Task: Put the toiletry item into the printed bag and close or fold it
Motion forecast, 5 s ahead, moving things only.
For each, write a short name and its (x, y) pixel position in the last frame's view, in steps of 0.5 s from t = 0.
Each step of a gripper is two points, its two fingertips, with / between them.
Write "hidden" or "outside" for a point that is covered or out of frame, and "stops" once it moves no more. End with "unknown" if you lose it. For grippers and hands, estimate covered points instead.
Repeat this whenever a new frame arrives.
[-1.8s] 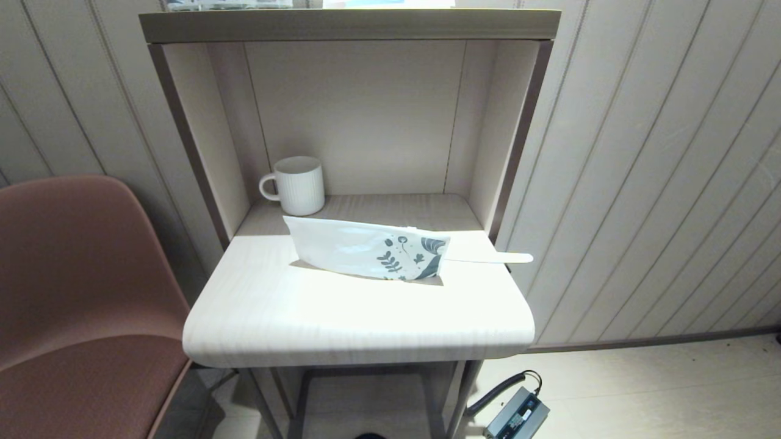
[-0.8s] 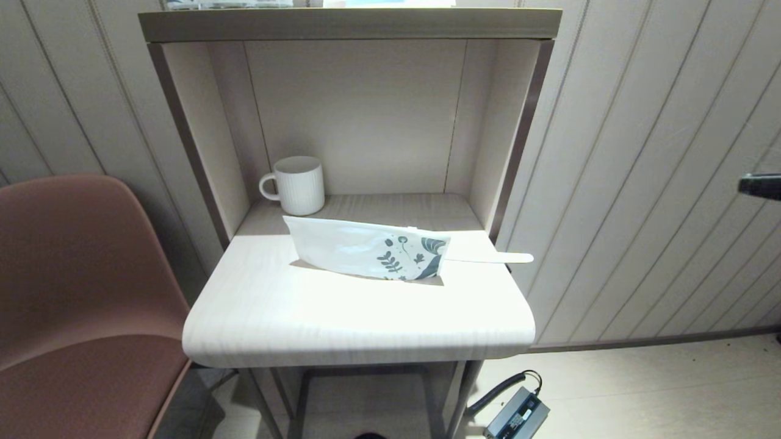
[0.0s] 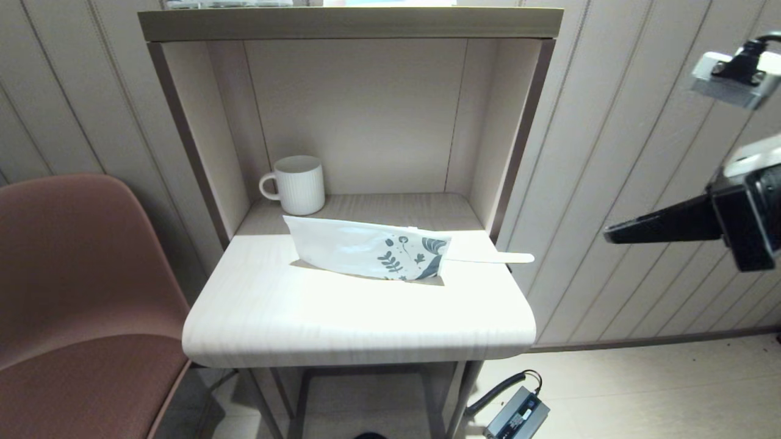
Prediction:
white leaf-printed zip bag: (367, 250) (367, 250) (367, 250) (367, 250) (367, 250) (367, 250) (367, 250) (366, 247) (364, 244) (373, 223) (400, 228)
robot's right gripper: (604, 235)/(605, 234) (507, 221)/(521, 206) (473, 232)/(494, 210) (443, 250)/(466, 224) (419, 261)/(442, 229) (413, 264)/(432, 228) (408, 263)/(428, 227) (409, 257)/(421, 234) (407, 250)/(407, 248) (416, 233)/(417, 232) (463, 238)/(464, 237)

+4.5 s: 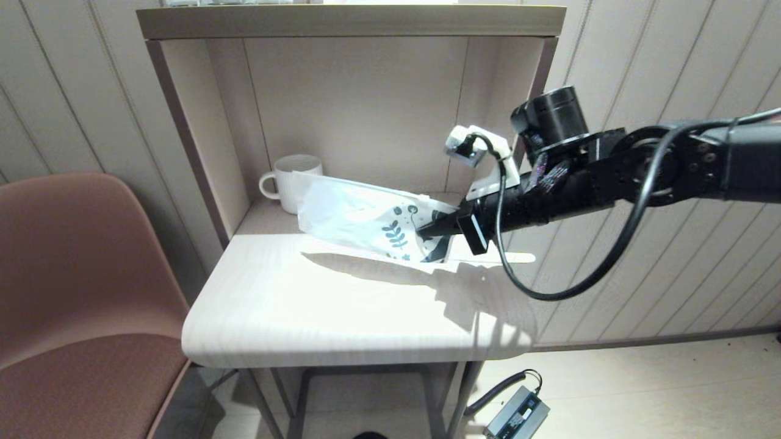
white leaf-printed zip bag: (376, 220) (402, 229) (382, 271) (358, 315) (341, 304) (335, 300) (330, 298) (325, 296) (323, 294) stops
robot's left gripper: outside outside (85, 45)/(84, 45) (266, 103)/(243, 111) (354, 175)/(339, 227) (387, 185)/(399, 226) (394, 195)/(411, 236) (385, 193)/(402, 254) (380, 184)/(400, 249) (395, 195)/(420, 273) (399, 192)/(427, 271)
robot's right gripper: (419, 231)/(420, 229) (465, 241)/(466, 239) (460, 309)/(460, 306) (450, 325)/(450, 322) (428, 309)/(428, 306) (408, 306)/(408, 303) (406, 304)/(406, 301) (405, 301)/(405, 298) (405, 301)/(406, 298) (402, 296)/(403, 293) (399, 293)/(399, 290)

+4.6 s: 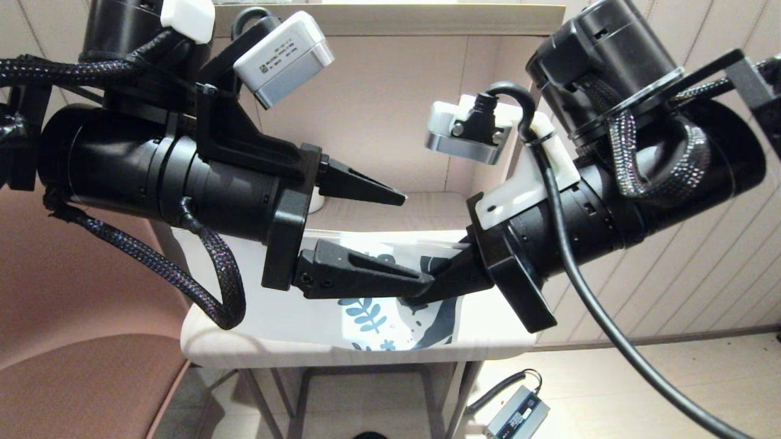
white leaf-printed zip bag: (320, 291) (318, 291) (317, 290) (316, 289) (315, 289) (316, 290) (320, 291) (343, 292) (377, 298) (403, 309) (433, 321)
robot's left gripper: (397, 196)/(423, 276) (398, 195)/(426, 274) (394, 195)/(422, 272) (388, 191)/(416, 266) (386, 199)/(410, 265) (396, 230)/(396, 232) (395, 234)/(396, 237) (391, 237)/(392, 239) (376, 235)/(377, 237) (365, 227)/(365, 229) (354, 228)/(355, 230)
robot's right gripper: (402, 296)/(402, 294) (398, 293)/(399, 290) (398, 292)/(399, 289) (398, 294)/(399, 291) (398, 292)/(399, 289) (398, 294)/(398, 291) (397, 297)/(398, 294) (413, 288)/(414, 285) (434, 296)/(434, 293) (455, 322)/(455, 318) (486, 336)/(486, 332)

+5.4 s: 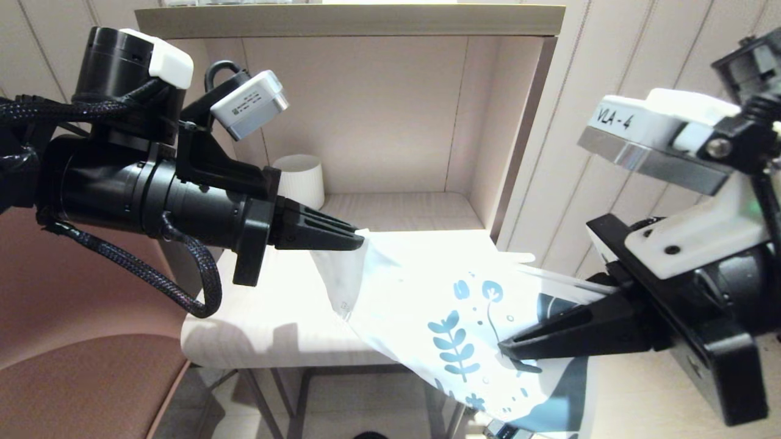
white leaf-printed zip bag: (455, 329) (488, 341) (504, 344) (507, 345) (506, 344) (489, 344) (466, 343) (457, 328) (435, 304) (389, 290) (369, 283)
robot's left gripper: (350, 230)/(350, 232) (347, 231)/(347, 233) (341, 234)/(342, 236) (339, 234)/(339, 236) (340, 234)/(340, 236) (339, 226)/(346, 247) (340, 224)/(348, 267) (300, 225)/(274, 276) (268, 215)/(203, 272) (291, 219)/(231, 282) (316, 220)/(263, 296)
robot's right gripper: (508, 347)/(507, 342) (542, 354)/(540, 349) (563, 360)/(561, 355) (563, 360)/(561, 354) (561, 361)/(559, 356) (562, 364)/(560, 358) (561, 364)/(559, 358) (555, 344)/(553, 338) (517, 328)/(516, 323) (472, 313)/(471, 309) (442, 304)/(441, 300)

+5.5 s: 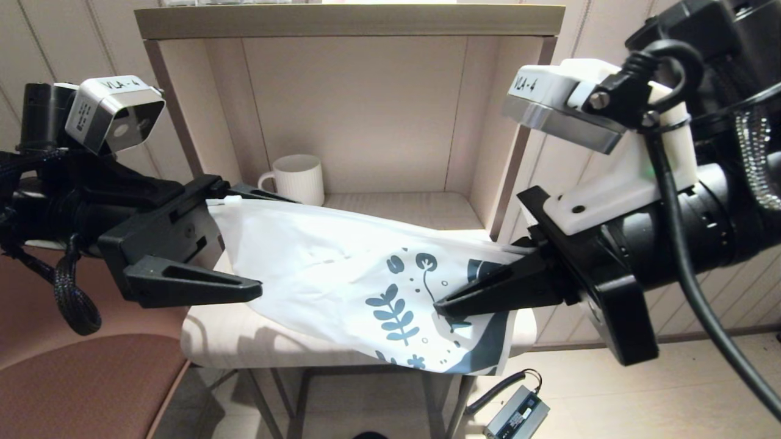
white leaf-printed zip bag: (365, 287) (361, 282) (380, 274) (391, 275) (390, 277) (385, 278) (380, 282) (372, 283) (365, 284) (358, 282) (350, 278)
robot's left gripper: (304, 208)/(257, 281) (304, 213)/(260, 286) (189, 202)/(210, 236) outside/(15, 49) outside outside/(91, 109) (156, 108)/(225, 127) (222, 177)/(229, 199) (232, 172)/(183, 223) (171, 144)/(155, 202) (217, 205)/(205, 279)
robot's right gripper: (438, 305)/(438, 301) (436, 302)/(435, 298) (460, 300)/(459, 296) (478, 299)/(477, 294) (469, 300)/(468, 295) (463, 302)/(462, 298) (454, 303)/(454, 299) (447, 302)/(446, 299) (433, 304)/(432, 300) (425, 303)/(425, 299) (421, 293)/(421, 289)

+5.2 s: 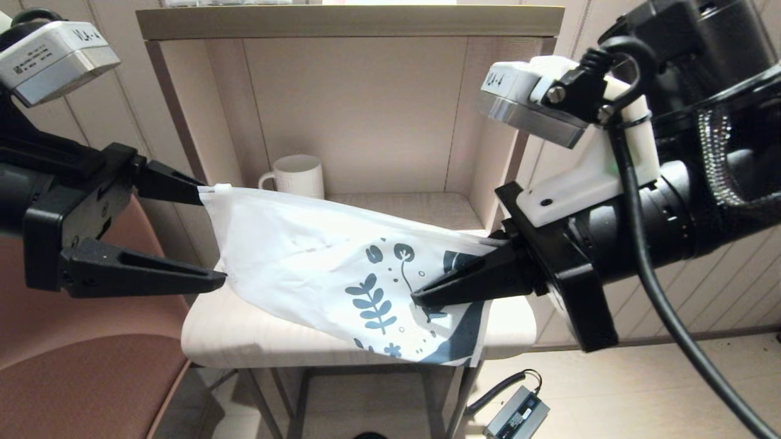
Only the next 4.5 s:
white leaf-printed zip bag: (347, 276) (343, 281) (337, 286) (334, 288) (334, 289) (334, 290) (336, 292) (338, 294) (341, 296) (344, 299)
robot's left gripper: (231, 202)/(219, 274) (249, 204)/(233, 277) (252, 215)/(235, 288) (258, 218)/(239, 293) (258, 231)/(248, 262) (249, 250)/(248, 252) (249, 260)/(248, 262) stops
robot's right gripper: (416, 295)/(416, 292) (409, 307)/(409, 304) (418, 305)/(418, 301) (414, 312)/(414, 308) (413, 313)/(412, 309) (413, 313)/(413, 309) (413, 316)/(413, 312) (413, 319)/(413, 315) (417, 351)/(415, 288) (439, 378)/(431, 274)

